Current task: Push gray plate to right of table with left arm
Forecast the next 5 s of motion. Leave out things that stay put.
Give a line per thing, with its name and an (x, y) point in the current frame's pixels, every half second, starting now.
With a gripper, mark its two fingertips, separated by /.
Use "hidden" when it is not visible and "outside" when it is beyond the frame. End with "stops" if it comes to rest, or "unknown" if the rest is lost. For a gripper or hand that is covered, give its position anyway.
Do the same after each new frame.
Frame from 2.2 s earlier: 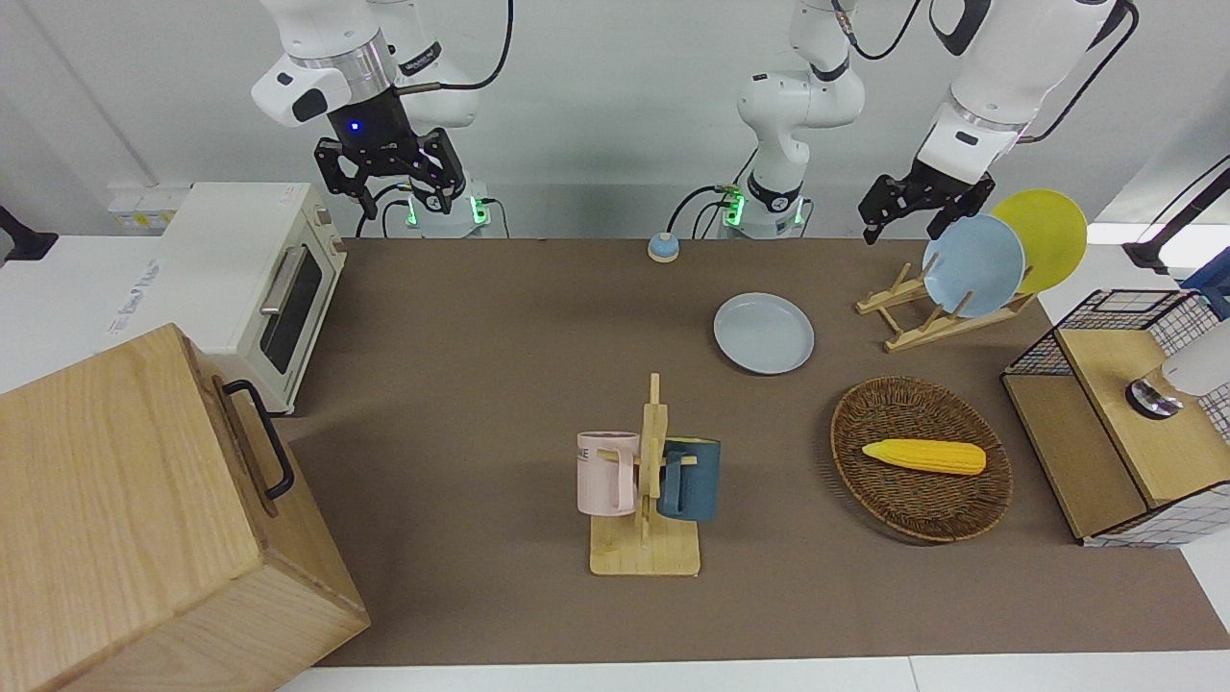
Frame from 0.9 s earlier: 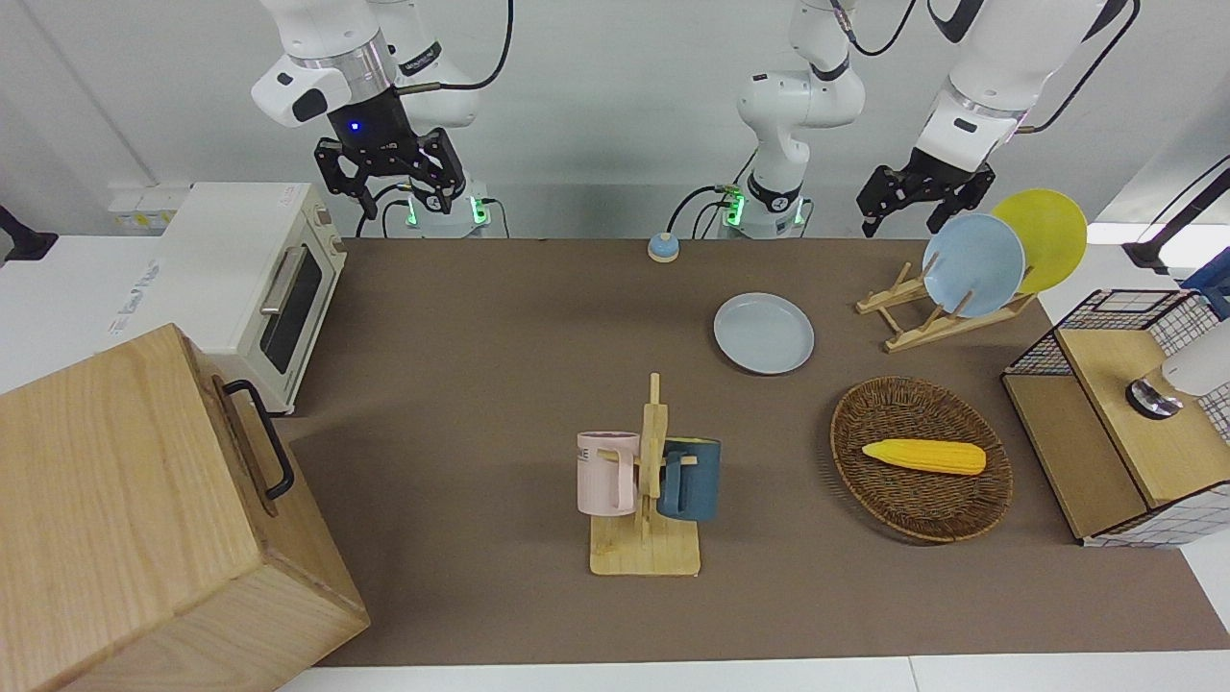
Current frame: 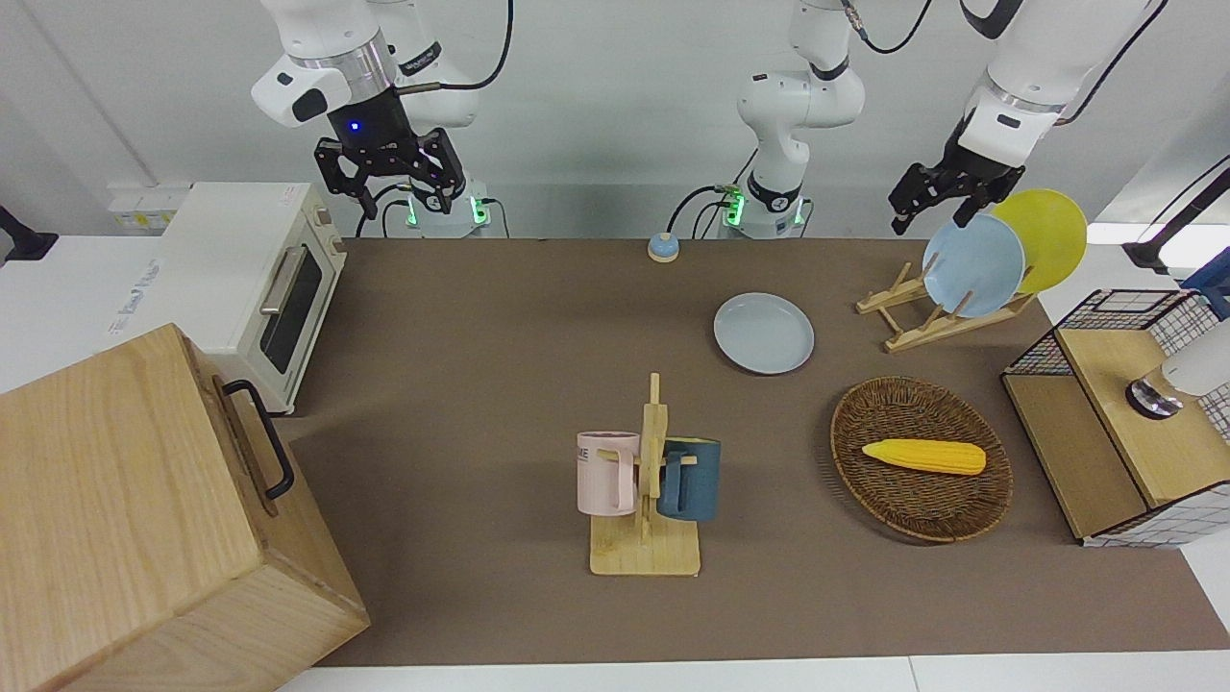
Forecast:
right gripper: (898, 233)/(959, 225) (885, 245)/(943, 237) (863, 268)/(916, 261) (841, 291)/(889, 285) (825, 307)/(869, 301) (815, 316)/(854, 310) (805, 326)/(840, 320) (805, 328)/(832, 323) (807, 328)/(823, 325) (808, 327)/(814, 327) (801, 327)/(807, 327)

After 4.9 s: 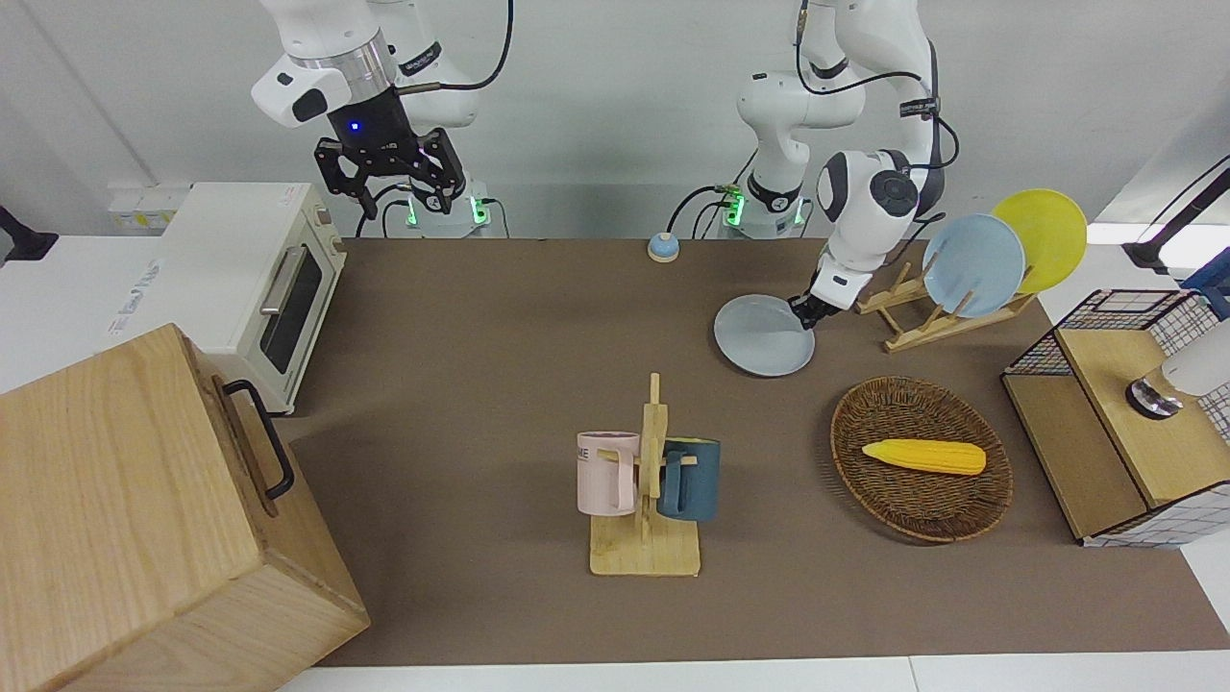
gray plate: (763, 334) (748, 336) (732, 338) (691, 335) (669, 333) (631, 336) (614, 336) (590, 336) (573, 335) (564, 337) (555, 338)
right gripper: (803, 327)/(809, 327) (787, 326)/(793, 326) (771, 325)/(777, 325) (731, 319)/(737, 321) (707, 317)/(713, 317) (669, 319)/(675, 319) (650, 317)/(656, 317) (627, 315)/(633, 317) (611, 316)/(618, 317) (599, 319)/(614, 316) (591, 322)/(615, 316)

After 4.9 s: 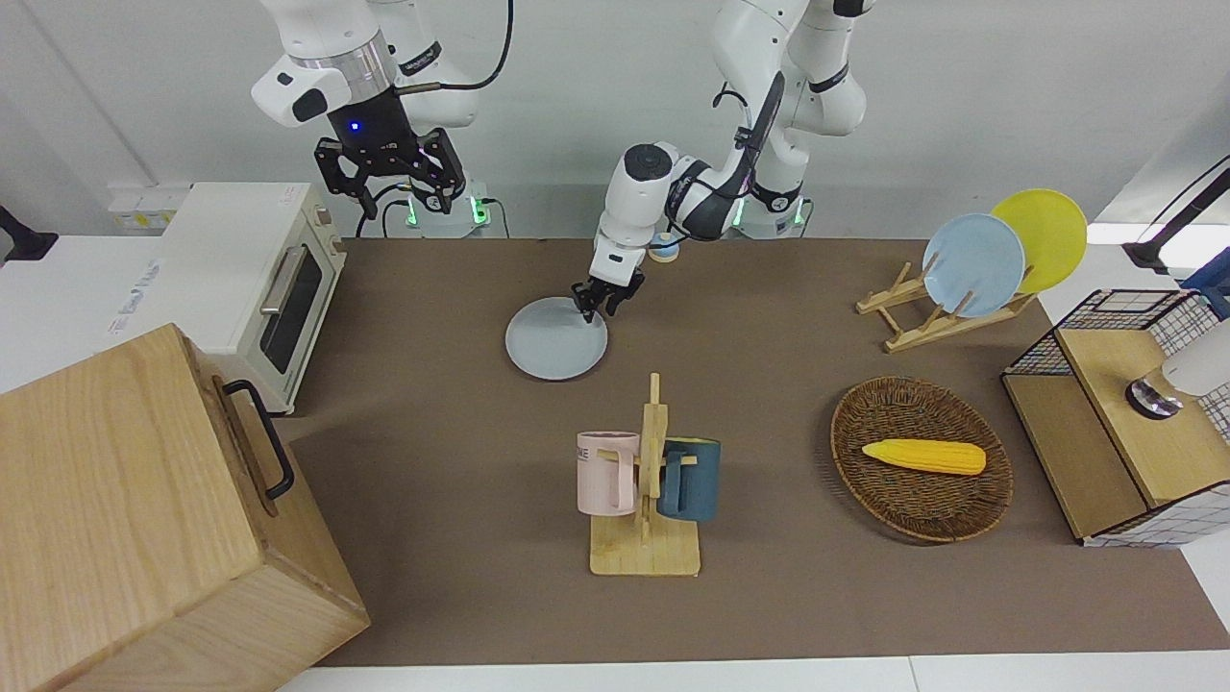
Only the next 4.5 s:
right gripper: (588, 321)/(611, 315) (608, 329)/(644, 319) (628, 336)/(676, 323) (684, 333)/(733, 320) (726, 328)/(776, 314) (773, 322)/(825, 308) (824, 306)/(877, 292) (849, 277)/(903, 264) (865, 240)/(920, 226) (857, 233)/(915, 220)

